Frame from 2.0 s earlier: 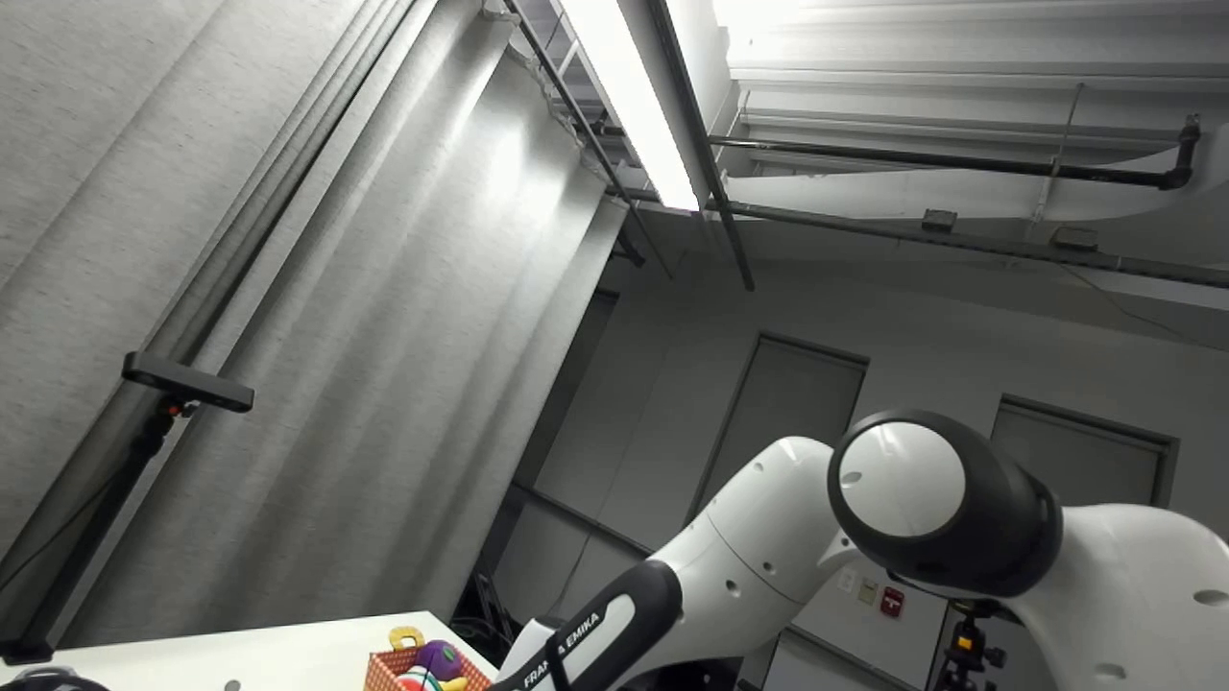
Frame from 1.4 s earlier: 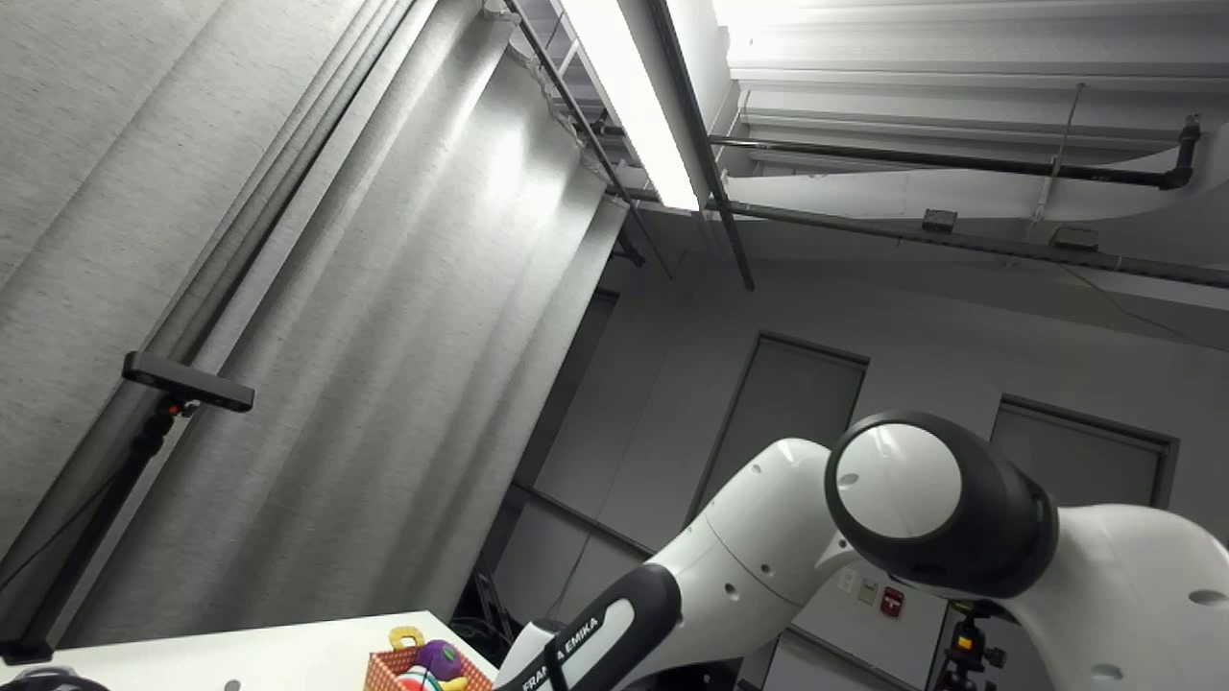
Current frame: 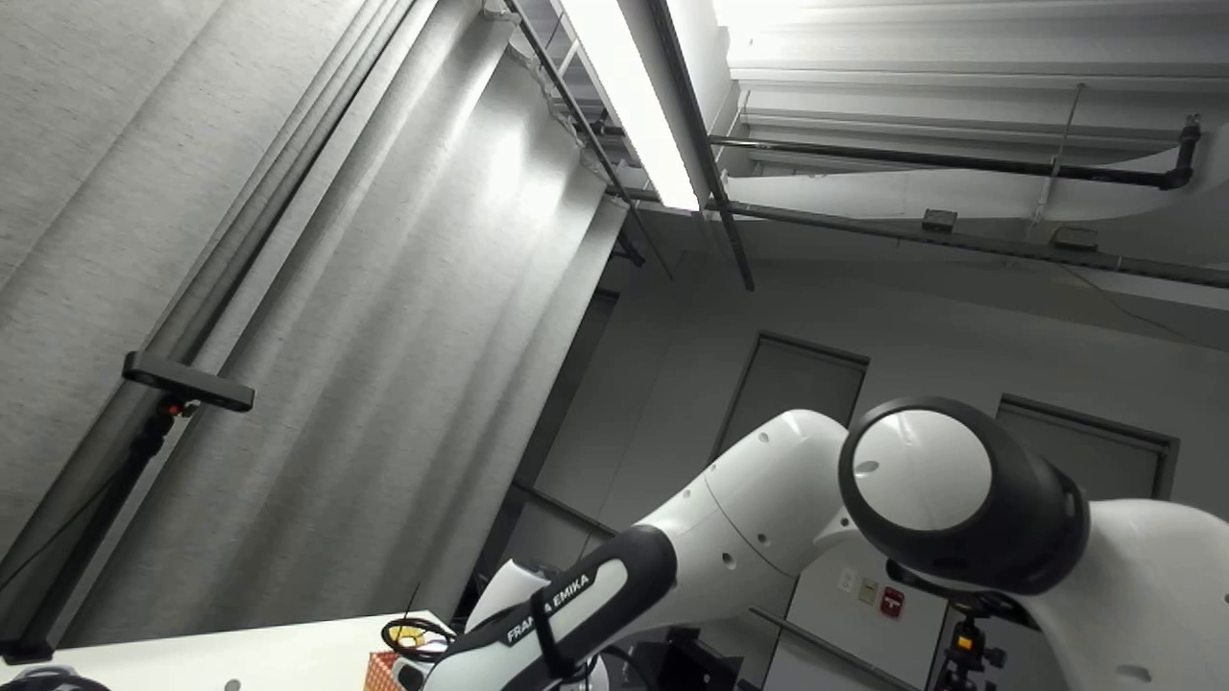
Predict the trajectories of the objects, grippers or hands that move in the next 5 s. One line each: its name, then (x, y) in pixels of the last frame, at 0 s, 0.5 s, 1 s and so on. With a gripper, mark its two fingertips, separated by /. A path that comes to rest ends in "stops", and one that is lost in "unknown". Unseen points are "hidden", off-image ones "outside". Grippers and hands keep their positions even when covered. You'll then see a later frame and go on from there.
gripper: outside outside outside outside outside (396, 687)/outside outside outside outside outside outside

